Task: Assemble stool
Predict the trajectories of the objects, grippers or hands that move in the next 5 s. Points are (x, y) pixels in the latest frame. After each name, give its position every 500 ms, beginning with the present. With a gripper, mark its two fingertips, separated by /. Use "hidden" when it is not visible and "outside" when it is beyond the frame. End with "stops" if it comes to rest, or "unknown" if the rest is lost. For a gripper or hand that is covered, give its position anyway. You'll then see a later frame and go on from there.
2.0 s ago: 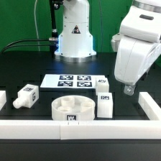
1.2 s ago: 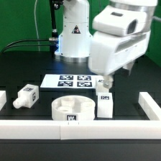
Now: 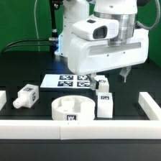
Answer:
white stool leg: (105, 104) (105, 104) (105, 104) (106, 105) (116, 89) (126, 73) (128, 75) (130, 77) (128, 81) (126, 85) (125, 87)
gripper: (97, 88)/(118, 83) (94, 89)/(121, 88) (92, 96)/(118, 96) (99, 100)/(115, 100) (105, 89)/(119, 89) (117, 70)/(130, 70) (122, 70)/(134, 69) (121, 75)/(132, 75) (118, 83)/(129, 82) (111, 69)/(132, 68) (88, 72)/(110, 68)

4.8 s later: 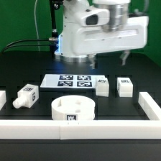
round white stool seat: (73, 110) (73, 110) (73, 110) (73, 110) (73, 110) (89, 108) (105, 106) (101, 106) (113, 110) (121, 113) (124, 113)
gripper: (96, 68)/(118, 65) (88, 73)/(110, 69) (82, 84)/(103, 77) (81, 88)/(100, 81) (75, 105)/(94, 97) (78, 104)/(90, 99) (102, 99)/(103, 98) (111, 96)/(111, 96) (125, 101)/(125, 101) (136, 105)/(136, 105) (136, 106)/(137, 104)

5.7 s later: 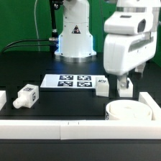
gripper: (126, 89)/(136, 81) (122, 84)/(136, 77) (121, 79)/(143, 75) (116, 82)/(141, 83) (117, 77)/(142, 78) (114, 76)/(138, 79) (113, 76)/(136, 78) (114, 79)/(137, 79) (120, 80)/(143, 80) (119, 84)/(141, 85) (118, 85)/(140, 86)

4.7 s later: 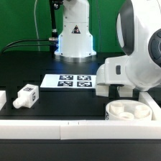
white stool leg: (125, 87) (126, 86) (129, 77) (129, 62) (133, 55) (136, 61) (137, 71) (136, 83) (134, 88) (131, 94) (131, 100)
gripper: (118, 85)/(140, 85) (122, 85)/(136, 86) (119, 69)/(131, 69) (122, 64)/(134, 64) (124, 57)/(139, 55) (121, 65)/(136, 63) (127, 67)/(143, 65) (125, 82)/(141, 80) (125, 86)/(140, 84) (121, 93)/(137, 92) (121, 99)/(136, 98)

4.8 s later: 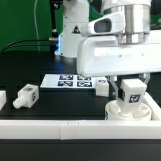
white stool leg: (131, 98) (131, 103) (130, 103) (129, 103) (129, 103) (130, 103) (132, 103) (136, 103) (140, 103) stops
gripper: (121, 96)/(136, 94) (121, 102)/(136, 100) (121, 102)/(135, 100) (114, 97)/(145, 94) (117, 98)/(143, 95) (123, 97)/(140, 97) (126, 97)/(142, 100) (136, 96)/(146, 102) (139, 95)/(145, 101) (131, 77)/(157, 83) (128, 79)/outside

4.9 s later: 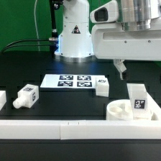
white stool leg: (139, 103) (139, 103) (139, 103) (139, 103) (139, 103) (137, 102) (137, 102) (140, 102) (142, 102) (147, 103) (149, 103)
gripper: (128, 79)/(160, 81) (130, 84)/(160, 79) (135, 88)/(151, 79) (137, 93)/(142, 82) (137, 102)/(137, 94) (131, 100)/(138, 95) (129, 99)/(142, 96) (133, 96)/(149, 97) (135, 95)/(150, 98) (151, 94)/(156, 100) (148, 90)/outside

